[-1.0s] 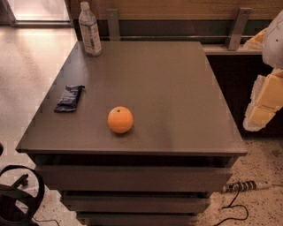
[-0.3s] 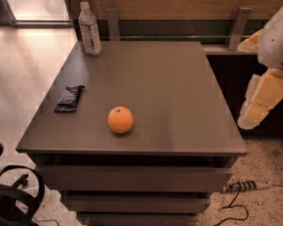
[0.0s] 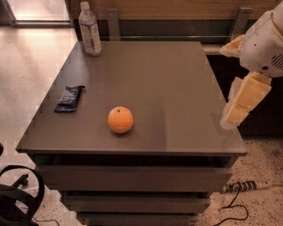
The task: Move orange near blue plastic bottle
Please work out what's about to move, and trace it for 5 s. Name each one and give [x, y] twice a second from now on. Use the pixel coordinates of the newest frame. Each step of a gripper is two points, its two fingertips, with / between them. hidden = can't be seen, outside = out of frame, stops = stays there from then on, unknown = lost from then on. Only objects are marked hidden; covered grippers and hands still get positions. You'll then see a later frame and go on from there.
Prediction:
robot gripper: [226, 126]/[220, 51] [196, 131]/[192, 61] [168, 136]/[169, 70] [147, 140]/[150, 76] [131, 143]/[135, 81] [121, 146]/[126, 85] [115, 143]/[121, 91] [111, 137]/[117, 98] [108, 129]/[112, 107] stops

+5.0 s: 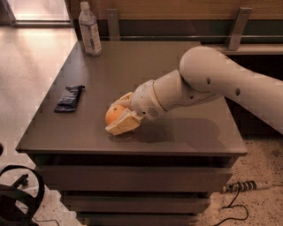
orange: [118, 117] [117, 98] [117, 72] [117, 52] [117, 46] [116, 40] [115, 41] [114, 45] [113, 49] [113, 52] [113, 53]
robot gripper: [107, 130]/[111, 108] [106, 109]/[110, 90] [106, 81]/[109, 65] [105, 61]/[109, 47] [104, 53]/[108, 41] [104, 45]/[108, 35] [103, 45]/[107, 36] [103, 49]/[107, 40] [102, 53]/[106, 45] [103, 56]/[107, 47] [103, 56]/[107, 48]

